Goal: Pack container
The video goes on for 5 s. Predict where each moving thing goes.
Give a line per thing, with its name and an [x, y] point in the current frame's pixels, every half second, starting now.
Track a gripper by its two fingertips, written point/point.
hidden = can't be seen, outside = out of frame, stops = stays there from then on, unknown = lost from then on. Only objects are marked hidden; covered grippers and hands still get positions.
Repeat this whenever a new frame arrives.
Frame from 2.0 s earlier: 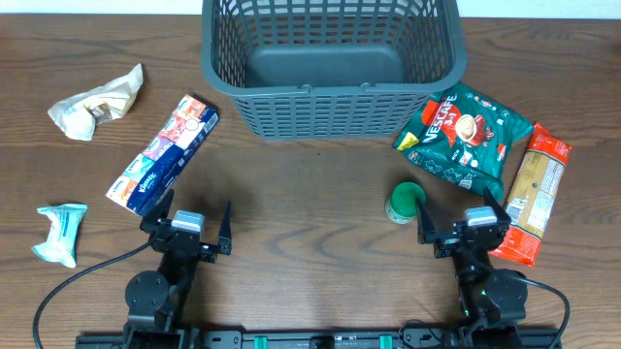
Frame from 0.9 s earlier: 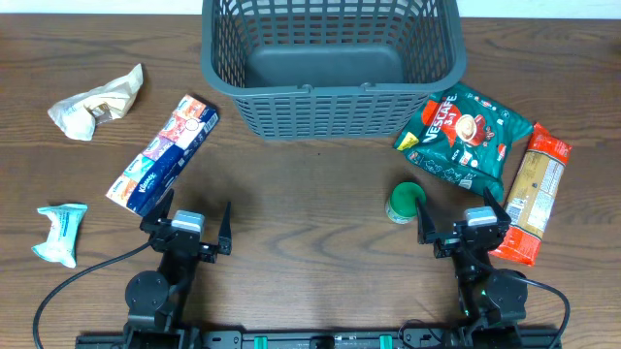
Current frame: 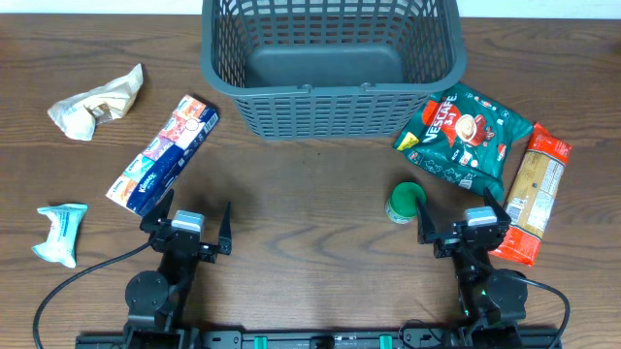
robot's left gripper: [175, 191]/[227, 203] [174, 195]/[225, 203] [143, 192]/[199, 187] [151, 191]/[204, 187] [150, 197]/[204, 194] stops
robot's right gripper: [424, 199]/[478, 190] [427, 196]/[476, 193] [470, 167]/[528, 175] [440, 159]/[492, 167] [404, 156]/[455, 152] [399, 173]/[447, 169] [392, 176]/[437, 172] [389, 188]/[432, 184] [388, 197]/[430, 193] [386, 199]/[427, 197] [386, 198]/[425, 196]

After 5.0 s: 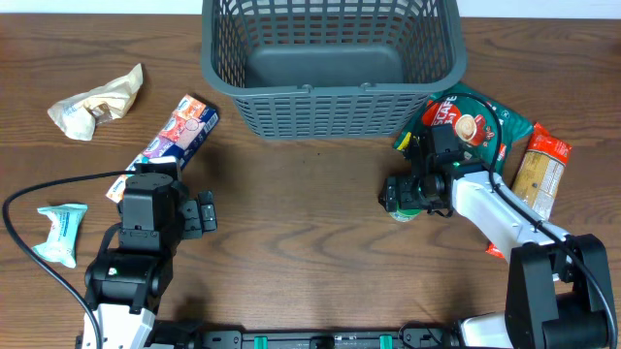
small jar with green lid: [407, 201] [409, 200] [409, 200] [412, 200] [420, 190] hidden hidden hidden [389, 66] hidden hidden
robot's right gripper: [386, 198]/[425, 196] [392, 195]/[417, 195] [392, 195]/[417, 195] [394, 197]/[420, 197] [402, 183]/[429, 183] [427, 147]/[458, 152] [460, 94]/[496, 100] outside [368, 62]/[395, 58] [370, 88]/[395, 83] [365, 90]/[401, 83]

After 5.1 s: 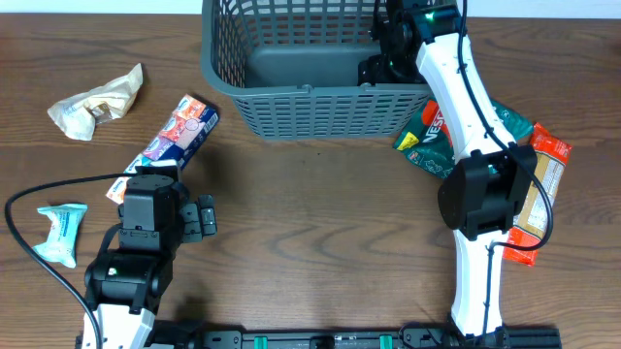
green Nescafe bag: [463, 139] [463, 139] [463, 139] [463, 139] [463, 139] [459, 138] [455, 136] [451, 137] [446, 138] [452, 133] [474, 120]
robot's right gripper: [365, 90]/[402, 83] [362, 74]/[406, 62] [470, 13]/[535, 19] [538, 64]/[590, 94] [480, 114]/[524, 130] [460, 141]/[499, 154] [451, 140]/[485, 153] [457, 142]/[474, 149] [456, 141]/[472, 147] [465, 129]/[466, 130] [486, 116]/[487, 116]

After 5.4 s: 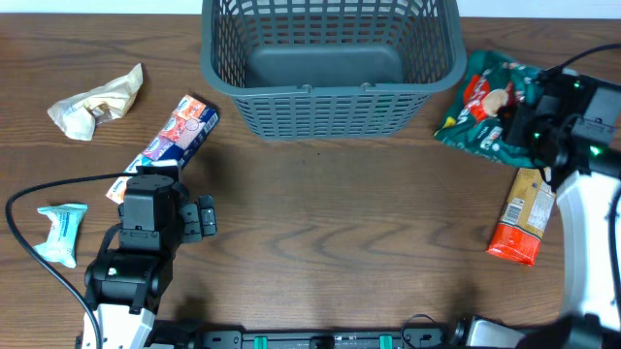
green Nescafe bag: [493, 109] [543, 62] [477, 6] [405, 35] [354, 60] [357, 70] stops
orange spaghetti packet: [530, 194] [530, 194] [530, 194] [530, 194] [530, 194] [530, 194] [530, 194] [530, 194] [530, 194] [533, 192] [519, 141]
robot's right gripper: [514, 112]/[516, 112] [573, 67]/[576, 68] outside [366, 32]/[368, 32] [350, 69]/[375, 64] [360, 31]/[412, 21] [562, 39]/[615, 76] [561, 132]/[603, 169] [533, 175]/[575, 201] [523, 190]/[546, 204] [524, 186]/[525, 187]

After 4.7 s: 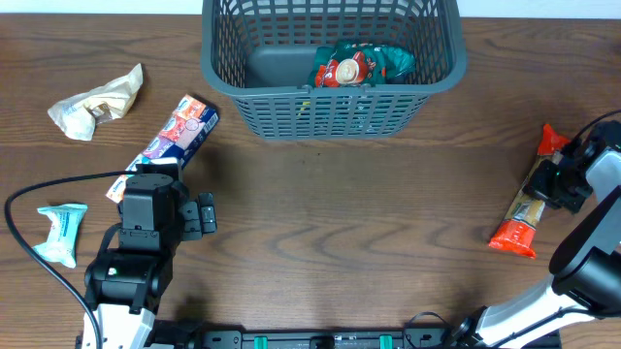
orange spaghetti packet: [535, 191] [511, 117] [488, 42] [377, 37] [341, 66] [336, 83] [325, 84] [314, 84] stops
robot's left gripper: [150, 198]/[204, 196] [150, 198]/[204, 196] [150, 198]/[204, 196] [150, 198]/[204, 196] [150, 198]/[204, 196] [150, 198]/[204, 196] [132, 188]/[191, 186] [81, 125]/[147, 130] [134, 120]/[178, 139] [155, 144]/[191, 161] [158, 147]/[191, 160]
robot's right gripper: [536, 194]/[538, 195] [516, 160]/[517, 161] [502, 2]/[504, 1] [361, 25]/[362, 24] [331, 40]/[331, 40] [325, 42]/[325, 42] [366, 5]/outside [576, 36]/outside [562, 51]/[613, 83] stops

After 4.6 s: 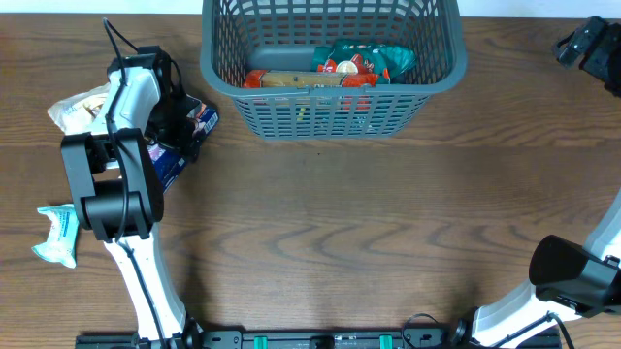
blue Kleenex tissue pack: [163, 155] [163, 153] [163, 151] [151, 130] [160, 49] [259, 11] [310, 26] [310, 48] stops
robot's left gripper: [156, 143]/[192, 160] [158, 147]/[191, 160] [172, 162]/[184, 165] [148, 121]/[165, 122] outside/[188, 0] outside [320, 24]/[325, 41] [300, 20]/[317, 64] outside/[293, 7] [39, 34]/outside [98, 110]/[86, 66]
robot's right gripper: [565, 48]/[617, 80] [564, 54]/[617, 85] [565, 58]/[619, 87] [565, 58]/[619, 86] [565, 58]/outside [564, 59]/outside [563, 62]/[619, 87] [561, 64]/[618, 90] [561, 65]/[619, 89] [562, 62]/[619, 87] [564, 59]/[619, 88]

